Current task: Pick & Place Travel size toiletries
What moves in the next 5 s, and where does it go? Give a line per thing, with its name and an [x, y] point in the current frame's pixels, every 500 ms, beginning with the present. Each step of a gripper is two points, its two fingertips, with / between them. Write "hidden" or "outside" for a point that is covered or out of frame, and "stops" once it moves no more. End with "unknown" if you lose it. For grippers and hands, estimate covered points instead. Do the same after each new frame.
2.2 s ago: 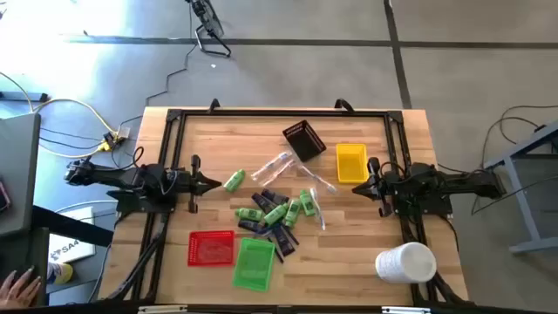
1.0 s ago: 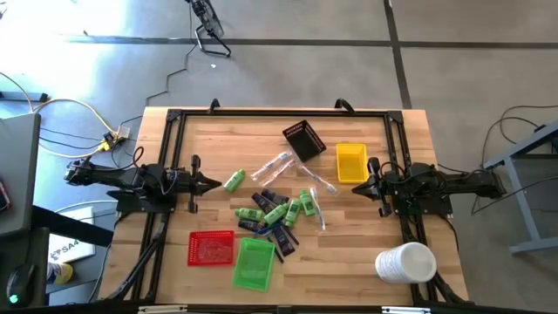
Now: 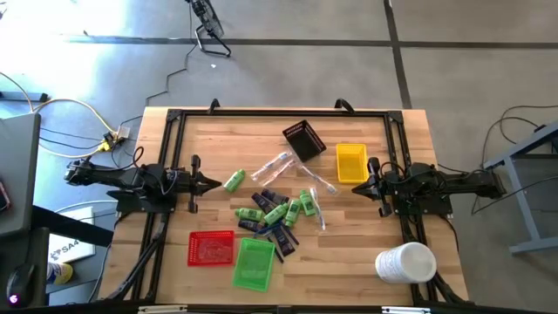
robot's right gripper: [352, 191]/[352, 190] [352, 191]/[352, 190] [352, 191]/[352, 190] [352, 191]/[352, 190] [352, 191]/[352, 190] [352, 191]/[352, 191] [352, 190]/[352, 189] [352, 189]/[352, 189] [352, 189]/[352, 188] [352, 183]/[352, 182] [348, 174]/[348, 174]

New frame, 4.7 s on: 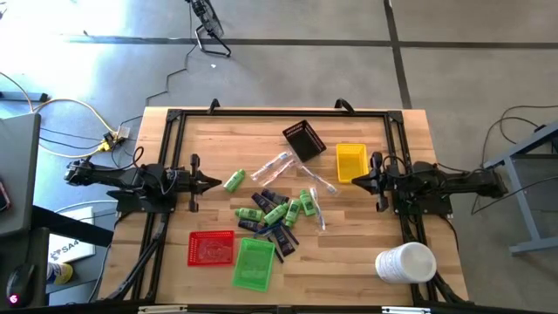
robot's right gripper: [352, 180]/[352, 180] [344, 172]/[344, 172] [332, 170]/[332, 170] [325, 175]/[325, 174] [321, 185]/[321, 185] [320, 181]/[320, 181] [316, 184]/[321, 174] [317, 181]/[323, 170] [319, 183]/[324, 173] [318, 185]/[322, 176] [320, 181]/[321, 179]

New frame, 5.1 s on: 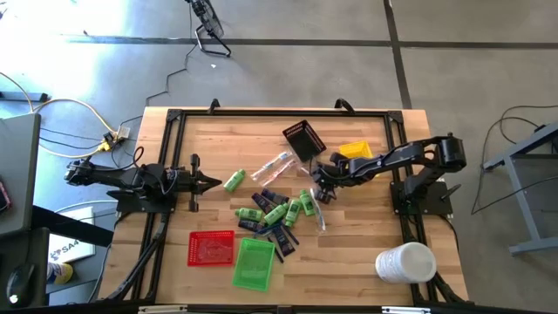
clear-wrapped white toothbrush: [317, 180] [317, 168] [327, 160] [348, 162] [359, 163] [362, 165] stops
robot's right gripper: [320, 180]/[321, 179] [319, 173]/[320, 173] [327, 159]/[328, 159] [351, 166]/[351, 165] [366, 165]/[366, 165] [367, 167]/[368, 165] [365, 165]/[371, 159] [346, 158]/[348, 157] [320, 166]/[320, 166] [306, 174]/[306, 174] [296, 187]/[296, 187]

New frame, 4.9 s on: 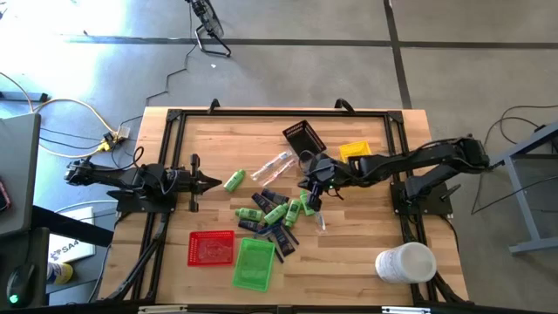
robot's right gripper: [299, 185]/[299, 185] [295, 192]/[295, 192] [294, 189]/[295, 189] [301, 193]/[301, 193] [304, 203]/[304, 203] [306, 204]/[308, 202] stops

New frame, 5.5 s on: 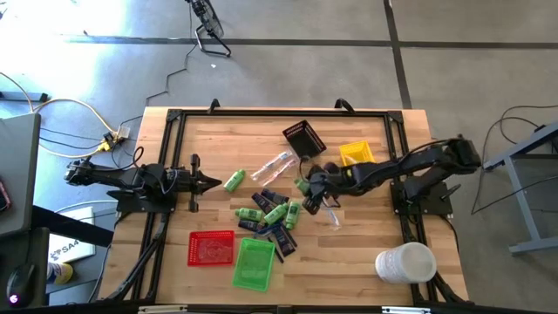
small green bottle: [305, 188] [305, 152] [302, 134] [300, 135] [301, 139] [302, 143] stops
robot's right gripper: [304, 191]/[309, 185] [302, 153]/[309, 147] [300, 137]/[306, 132] [297, 140]/[304, 135] [300, 145]/[307, 141] [299, 145]/[307, 138] [297, 142]/[300, 138] [296, 158]/[297, 158] [299, 151]/[299, 151] [296, 144]/[296, 144] [292, 151]/[292, 151]

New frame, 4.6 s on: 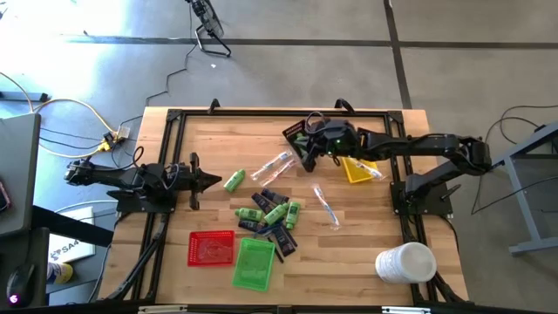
robot's right gripper: [295, 142]/[295, 142] [291, 154]/[291, 154] [302, 173]/[302, 173] [323, 158]/[323, 158] [334, 166]/[334, 166] stops

